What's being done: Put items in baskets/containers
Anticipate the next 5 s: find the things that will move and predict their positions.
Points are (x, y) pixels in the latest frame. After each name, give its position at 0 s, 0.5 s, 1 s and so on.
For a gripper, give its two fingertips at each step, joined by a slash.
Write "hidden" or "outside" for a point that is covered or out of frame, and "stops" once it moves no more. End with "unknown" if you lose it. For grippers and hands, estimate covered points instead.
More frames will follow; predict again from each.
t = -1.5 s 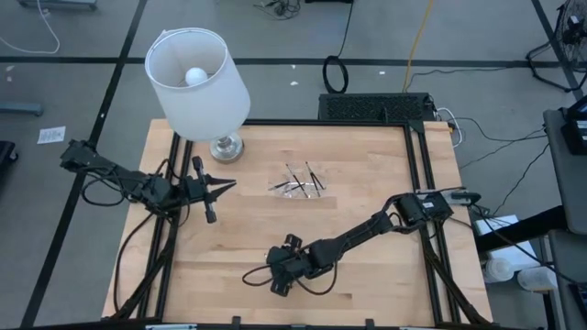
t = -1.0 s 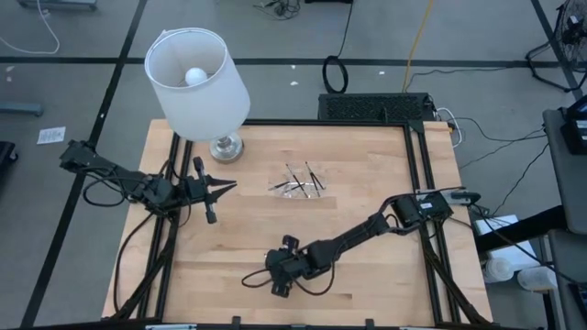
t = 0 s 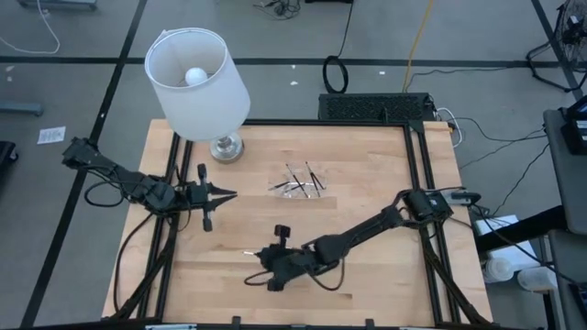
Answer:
thin black makeup brush: (262, 256) (275, 242) (289, 229) (297, 218) (288, 219) (280, 220) (276, 220) (275, 219) (275, 217) (271, 204) (263, 181)
robot's left gripper: (236, 192)/(237, 195) (231, 223)/(230, 226) (237, 213)/(236, 216) (241, 210)/(241, 213) (259, 211)/(258, 217) (265, 210)/(262, 229) (265, 215)/(263, 228) (267, 218)/(265, 226) (266, 222)/(266, 223) (266, 207)/(266, 207) (261, 182)/(261, 182)
robot's right gripper: (258, 255)/(258, 255) (274, 234)/(274, 234) (292, 215)/(292, 215) (292, 216)/(292, 216) (281, 215)/(281, 215) (271, 219)/(271, 219) (270, 219)/(270, 219) (270, 217)/(270, 217) (270, 218)/(270, 218) (272, 216)/(272, 211) (279, 229)/(279, 218)

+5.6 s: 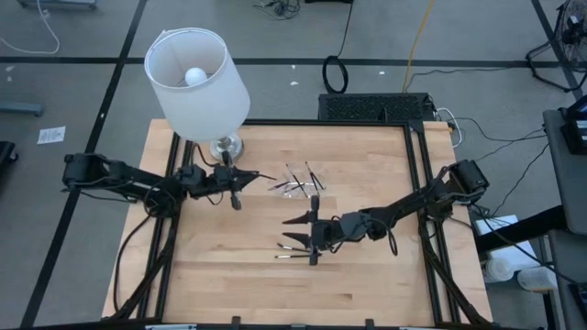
thin black makeup brush: (260, 175) (269, 177) (272, 177) (275, 177) (275, 178) (277, 180) (280, 184) stops
robot's left gripper: (259, 174)/(259, 174) (269, 176)/(269, 177) (275, 176)/(275, 176) (275, 176)/(275, 176) (275, 176)/(275, 177) (274, 175)/(275, 179) (268, 177)/(269, 186) (239, 181)/(240, 191) (234, 194)/(234, 194) stops
robot's right gripper: (282, 231)/(283, 222) (283, 232)/(283, 224) (283, 232)/(283, 225) (283, 232)/(283, 225) (283, 232)/(283, 224) (283, 232)/(283, 224) (283, 233)/(283, 225) (283, 232)/(283, 224) (283, 230)/(283, 223) (284, 226)/(284, 226) (279, 241)/(279, 241)

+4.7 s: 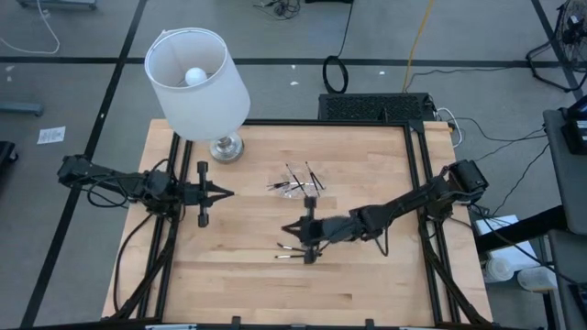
dark-tipped makeup brush: (299, 249) (299, 249) (299, 249) (299, 249) (296, 243) (286, 232) (292, 222) (298, 211) (295, 213) (292, 215) (291, 215)
robot's left gripper: (234, 193)/(234, 194) (234, 191)/(234, 194) (234, 191)/(234, 194) (234, 191)/(234, 194) (234, 191)/(234, 194) (234, 191)/(234, 195) (234, 191)/(234, 195) (244, 202)/(243, 205) (260, 203)/(258, 214) (274, 201)/(272, 218) (274, 205)/(273, 212)
robot's right gripper: (282, 229)/(282, 229) (277, 253)/(277, 253) (276, 260)/(277, 250) (288, 252)/(290, 242) (292, 246)/(292, 245) (275, 226)/(275, 226) (289, 207)/(289, 207) (288, 203)/(288, 203) (279, 209)/(279, 209) stops

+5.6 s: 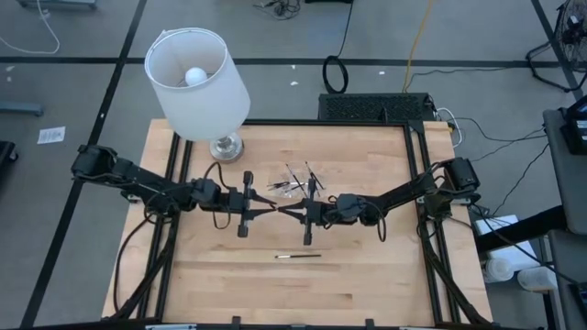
dark-tipped makeup brush: (291, 214) (291, 214) (292, 214) (297, 223) (302, 231) (305, 234) (305, 234) (305, 228) stops
robot's left gripper: (276, 203)/(276, 208) (277, 205)/(276, 209) (283, 211)/(283, 212) (283, 210)/(283, 210) (282, 211)/(282, 211) (255, 209)/(254, 212) stops
robot's right gripper: (279, 209)/(279, 209) (279, 209)/(279, 209) (279, 210)/(279, 210) (279, 211)/(279, 210) (278, 215)/(279, 205) (295, 246)/(294, 238) (305, 249)/(306, 242) (310, 242)/(311, 234) (310, 241)/(311, 234) (291, 259)/(291, 250) (298, 263)/(297, 253)

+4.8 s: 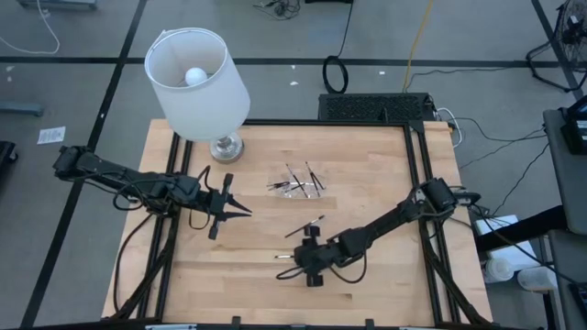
light-tipped makeup brush: (298, 257) (298, 256) (297, 250) (294, 240) (293, 235) (292, 232) (290, 227) (288, 223) (288, 223) (281, 208) (275, 191)
robot's left gripper: (251, 211)/(250, 214) (251, 211)/(251, 214) (251, 211)/(251, 214) (250, 215)/(249, 218) (262, 229)/(260, 233) (271, 231)/(269, 236) (274, 219)/(269, 235) (274, 217)/(270, 230) (274, 218)/(273, 221) (274, 214)/(273, 215) (279, 190)/(280, 191)
robot's right gripper: (294, 264)/(294, 254) (302, 261)/(302, 251) (302, 254)/(302, 253) (294, 240)/(294, 240) (290, 230)/(290, 230) (285, 232)/(285, 232) (283, 226)/(283, 226) (281, 221)/(281, 221) (281, 221)/(281, 221) (284, 218)/(285, 214) (306, 240)/(307, 230)

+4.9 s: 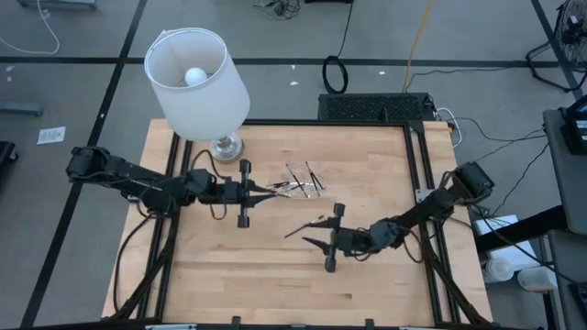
light-tipped makeup brush: (273, 192) (282, 184) (291, 175) (295, 178) (294, 180) (296, 184) stops
robot's left gripper: (276, 193)/(276, 194) (291, 177)/(292, 178) (292, 172)/(293, 172) (298, 173)/(298, 174) (297, 172)/(297, 173) (296, 170)/(298, 174) (274, 169)/(278, 175) (236, 179)/(239, 185) (230, 175)/(234, 181) stops
robot's right gripper: (302, 236)/(304, 225) (311, 247)/(312, 238) (312, 246)/(312, 238) (312, 246)/(312, 238) (312, 246)/(312, 238) (312, 246)/(312, 238) (312, 246)/(312, 238) (293, 240)/(293, 239) (274, 238)/(274, 238) (283, 232)/(283, 232) (288, 241)/(288, 241)

